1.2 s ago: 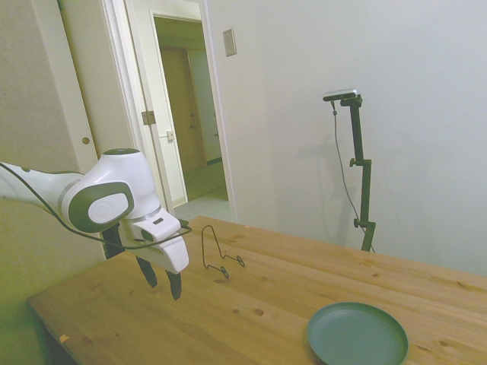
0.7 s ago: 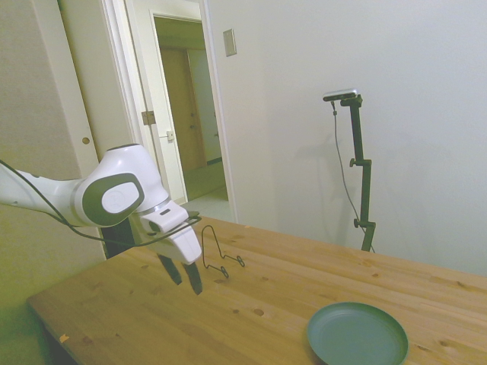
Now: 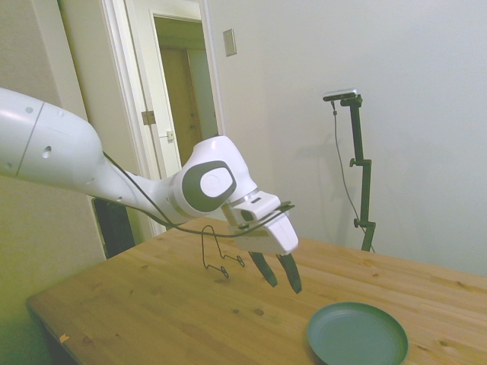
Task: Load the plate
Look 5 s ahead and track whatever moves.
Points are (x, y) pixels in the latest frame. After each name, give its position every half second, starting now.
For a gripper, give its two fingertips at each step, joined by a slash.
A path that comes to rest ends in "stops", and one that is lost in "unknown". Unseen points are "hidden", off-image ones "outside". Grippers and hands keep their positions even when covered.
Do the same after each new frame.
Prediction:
green round plate: (358, 337) (358, 337) (358, 337) (358, 337) (358, 337) (358, 337) (361, 338) (351, 339) (337, 334) (303, 285) (271, 242)
gripper: (294, 286)/(273, 281) (311, 293)/(288, 287) (319, 309)/(297, 302) (324, 322)/(301, 315) (333, 325)/(310, 321) (333, 326)/(310, 322) (326, 329)/(313, 325) (318, 327)/(315, 326) (309, 307)/(309, 307) (283, 250)/(283, 250) (256, 209)/(256, 209)

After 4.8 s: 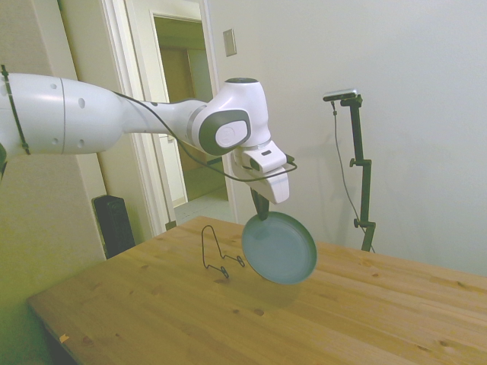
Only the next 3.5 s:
green round plate: (279, 248) (253, 228) (234, 225) (219, 226) (214, 229) (215, 236) stops
gripper: (264, 217)/(264, 217) (239, 195)/(239, 195) (220, 192)/(220, 192) (211, 198)/(211, 198) (208, 202)/(208, 202) (208, 209)/(208, 209) (210, 210)/(210, 210) (215, 211)/(209, 203)

